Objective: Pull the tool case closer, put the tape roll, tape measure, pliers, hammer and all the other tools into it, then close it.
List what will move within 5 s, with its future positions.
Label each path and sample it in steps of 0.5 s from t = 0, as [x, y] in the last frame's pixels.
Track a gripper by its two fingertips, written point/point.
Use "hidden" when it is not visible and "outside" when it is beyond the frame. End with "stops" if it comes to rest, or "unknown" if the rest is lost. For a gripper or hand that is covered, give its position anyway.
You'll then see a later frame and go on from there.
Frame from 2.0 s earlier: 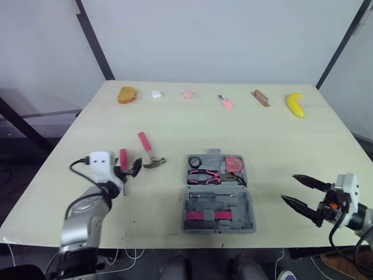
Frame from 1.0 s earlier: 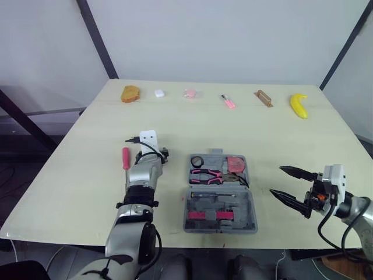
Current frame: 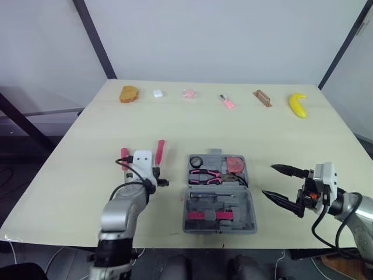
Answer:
pink-handled claw hammer: [156, 167] [150, 197] [150, 198] [150, 199] stops
left gripper: [155, 168]/[159, 168] [147, 198]/[152, 198] [142, 199]/[157, 200] [138, 196]/[162, 198] [155, 174]/[157, 198] [163, 181]/[144, 201] [163, 194]/[136, 200] [162, 204]/[135, 204] [157, 209]/[139, 208] [150, 205]/[146, 205] [152, 194]/[151, 195]
right gripper: [270, 166]/[262, 191] [261, 176]/[261, 211] [258, 175]/[259, 210] [256, 175]/[256, 209] [254, 174]/[253, 208] [252, 176]/[250, 210] [253, 177]/[251, 211] [253, 176]/[251, 211] [252, 176]/[250, 211] stops

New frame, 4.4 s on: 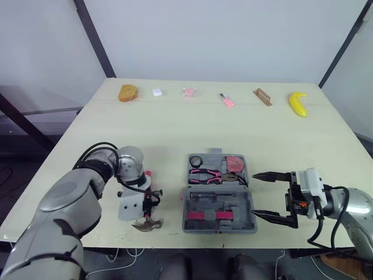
pink-handled claw hammer: [147, 202] [147, 199] [147, 197] [146, 194] [145, 200] [145, 202] [145, 202] [145, 202] [145, 201] [143, 196] [146, 177]
left gripper: [150, 207]/[145, 207] [152, 197]/[150, 197] [154, 186]/[154, 188] [156, 176]/[159, 178] [145, 181]/[154, 182] [139, 180]/[161, 182] [140, 181]/[162, 182] [143, 180]/[159, 181] [146, 180]/[155, 181] [149, 176]/[154, 177] [163, 162]/[167, 165]
right gripper: [252, 176]/[250, 211] [251, 174]/[249, 209] [249, 173]/[248, 207] [248, 171]/[247, 205] [250, 166]/[247, 197] [250, 166]/[248, 197] [252, 165]/[249, 196] [252, 165]/[249, 195] [251, 164]/[248, 195] [252, 165]/[249, 195] [258, 168]/[255, 200]

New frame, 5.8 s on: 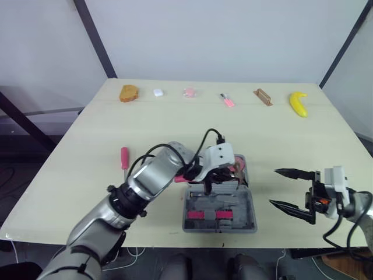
pink-handled claw hammer: [212, 177] [217, 195] [220, 201] [221, 201] [220, 202] [219, 205] stops
left gripper: [234, 174]/[234, 178] [238, 197]/[237, 201] [241, 205]/[239, 209] [242, 205]/[240, 209] [244, 199]/[241, 207] [244, 190]/[242, 198] [238, 185]/[237, 189] [225, 192]/[224, 196] [220, 198]/[219, 201] [221, 202]/[221, 205] [196, 203]/[200, 208]
right gripper: [274, 170]/[269, 200] [287, 176]/[284, 206] [286, 177]/[282, 206] [285, 177]/[282, 207] [283, 178]/[279, 208] [282, 179]/[278, 209] [281, 179]/[276, 209] [278, 178]/[273, 207] [277, 176]/[272, 205] [279, 175]/[272, 202] [289, 179]/[280, 203]

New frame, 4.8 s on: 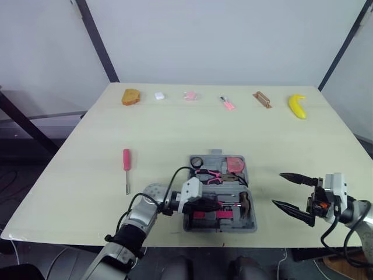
pink-handled screwdriver: [125, 169] [125, 169] [125, 169] [125, 169] [125, 169] [125, 170] [124, 171] [129, 180] [145, 201] [154, 205] [156, 206]
left gripper: [222, 205]/[221, 208] [158, 201]/[168, 208] [103, 201]/[122, 210] [91, 204]/[113, 210] [100, 180]/[123, 181] [108, 169]/[127, 168] [117, 168]/[128, 166] [127, 174]/[133, 174] [144, 193]/[151, 193] [152, 196]/[160, 197] [148, 193]/[170, 194]
right gripper: [279, 174]/[272, 200] [304, 186]/[293, 209] [327, 197]/[313, 215] [329, 195]/[315, 213] [291, 174]/[282, 199] [273, 165]/[268, 194] [269, 164]/[265, 194] [269, 164]/[264, 195] [266, 175]/[269, 210] stops

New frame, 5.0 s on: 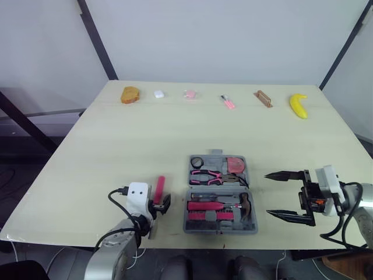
pink-handled screwdriver: [156, 206] [156, 206] [156, 206] [156, 206] [156, 206] [148, 204] [149, 195] [154, 180] [150, 189] [149, 198] [153, 198]
left gripper: [148, 193]/[170, 194] [160, 167]/[174, 186] [168, 173]/[149, 194] [168, 190]/[141, 194] [163, 201]/[151, 201] [153, 202]/[144, 202] [153, 192]/[149, 197] [156, 176]/[158, 181] [149, 181]/[156, 183] [142, 189]/[156, 189] [140, 192]/[161, 193]
right gripper: [264, 176]/[266, 211] [262, 175]/[263, 209] [261, 174]/[261, 208] [262, 174]/[261, 206] [261, 173]/[261, 206] [261, 173]/[260, 205] [258, 173]/[257, 205] [257, 173]/[256, 205] [258, 171]/[257, 203] stops

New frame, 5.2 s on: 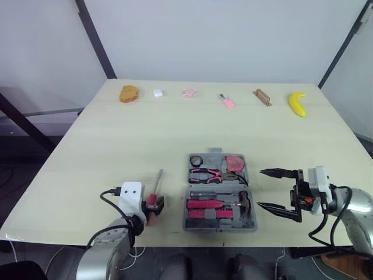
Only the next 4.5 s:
pink-handled screwdriver: [153, 198] [154, 197] [154, 195] [153, 185] [191, 183] [211, 205] [217, 213] [219, 218] [221, 223] [221, 224]
left gripper: [140, 195]/[163, 196] [146, 195]/[161, 196] [150, 194]/[159, 196] [152, 183]/[158, 188] [188, 180]/[190, 189] [207, 201]/[207, 210] [213, 209]/[213, 218] [216, 213]/[216, 223] [219, 218]/[218, 227] [221, 217]/[220, 235]
right gripper: [260, 171]/[256, 202] [259, 172]/[255, 203] [258, 172]/[255, 204] [258, 175]/[259, 210] [265, 179]/[267, 213] [271, 182]/[273, 216] [273, 185]/[276, 220] [275, 188]/[278, 223] [276, 192]/[279, 227] [278, 194]/[281, 229]

